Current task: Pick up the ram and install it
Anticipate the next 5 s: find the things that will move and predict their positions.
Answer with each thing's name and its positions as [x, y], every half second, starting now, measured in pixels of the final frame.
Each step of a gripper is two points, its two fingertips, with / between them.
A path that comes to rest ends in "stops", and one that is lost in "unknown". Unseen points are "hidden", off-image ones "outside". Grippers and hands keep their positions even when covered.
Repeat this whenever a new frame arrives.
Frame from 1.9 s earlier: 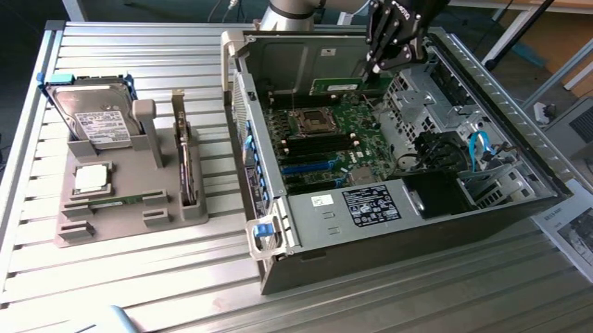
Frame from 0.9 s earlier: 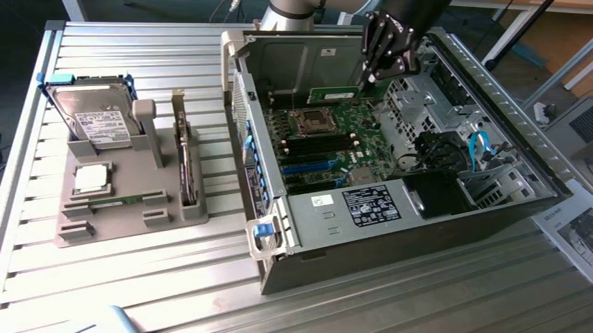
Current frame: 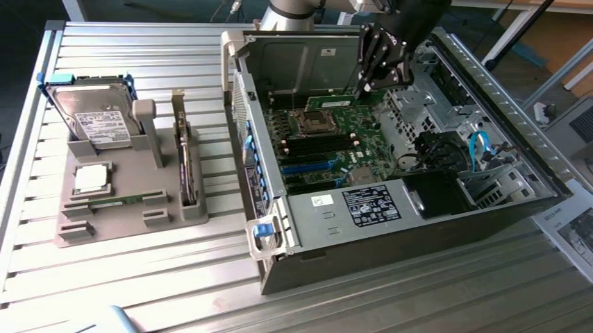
green RAM stick: [343, 102] [342, 103] [342, 105] [341, 108] [340, 110] [339, 112] [338, 114] stops
black robot gripper: [357, 99]/[356, 95] [356, 101]/[355, 97] [355, 103]/[354, 99] [354, 105]/[353, 102] [353, 108]/[352, 104] [352, 110]/[351, 106] [351, 111]/[350, 108] [351, 113]/[350, 109] stops

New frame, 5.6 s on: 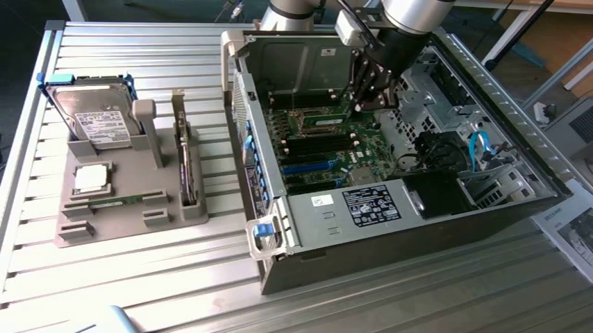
green RAM stick: [336, 119] [336, 120] [335, 122] [335, 123] [335, 124] [334, 125] [332, 127] [331, 129] [330, 131] stops
black robot gripper: [348, 117]/[347, 114] [348, 118]/[347, 115] [348, 119]/[347, 116] [347, 120]/[346, 116] [347, 121]/[346, 117] [346, 122]/[345, 118] [344, 125]/[343, 121] [343, 127]/[342, 123] [342, 129]/[341, 125] stops

